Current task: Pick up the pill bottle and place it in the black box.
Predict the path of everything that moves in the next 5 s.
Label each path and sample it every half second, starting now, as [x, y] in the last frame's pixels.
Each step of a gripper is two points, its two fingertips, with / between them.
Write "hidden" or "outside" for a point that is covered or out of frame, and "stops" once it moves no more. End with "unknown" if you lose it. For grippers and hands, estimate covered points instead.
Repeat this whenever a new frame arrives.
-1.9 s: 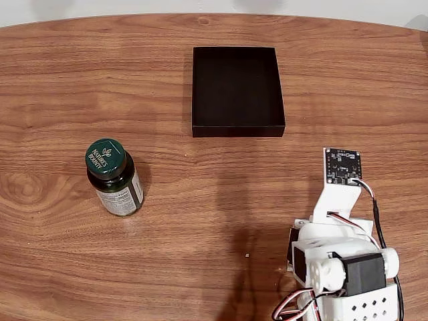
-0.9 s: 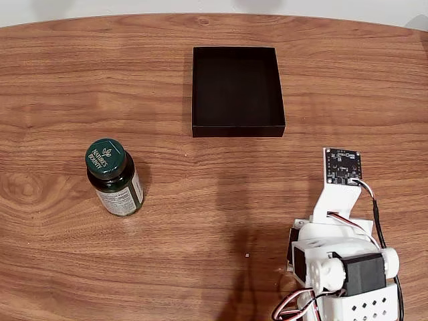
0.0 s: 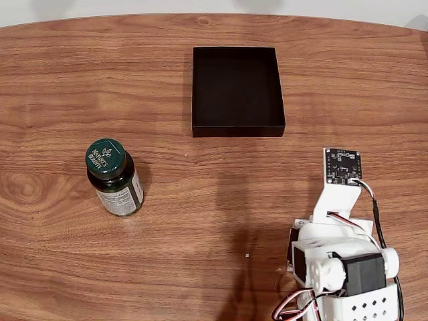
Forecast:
gripper: [312, 155]/[312, 155] [312, 155]/[312, 155] [312, 155]/[312, 155] [312, 155]/[312, 155] [326, 155]/[326, 155] [316, 160]/[316, 165] [270, 111]/[268, 128] [200, 108]/[199, 130] [167, 121]/[164, 148] [173, 111]/[161, 140] [170, 96]/[160, 125]

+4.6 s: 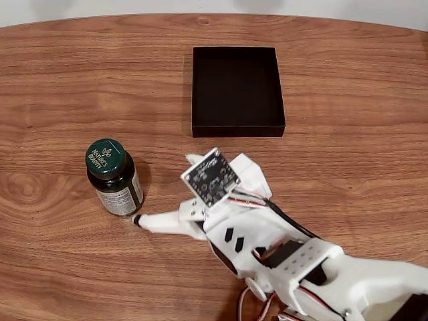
green-capped pill bottle: [115, 178] [115, 178] [115, 178] [115, 178] [114, 169] [112, 155] [194, 85] [265, 55] [277, 51] [253, 59] [237, 68]
gripper: [179, 107]/[167, 136] [162, 99]/[153, 126] [135, 103]/[127, 126] [119, 107]/[113, 127] [103, 112]/[101, 125] [103, 103]/[102, 117] [201, 24]/[196, 37] [302, 7]/[299, 16] [310, 13]/[307, 21] [276, 20]/[273, 28] [262, 27]/[259, 36]

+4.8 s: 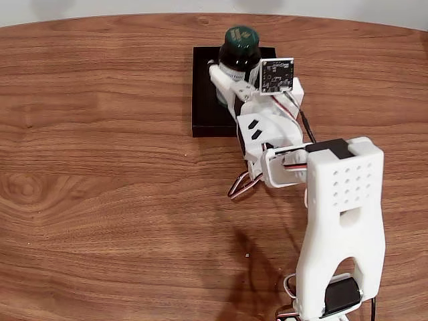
gripper: [265, 24]/[262, 32] [261, 29]/[257, 38] [259, 30]/[254, 39] [259, 43]/[247, 60] [274, 24]/[259, 48] [306, 48]/[288, 76] [299, 90]/[299, 115] [303, 174]/[303, 174] [307, 166]/[307, 166] [307, 159]/[307, 159] [307, 159]/[307, 159]

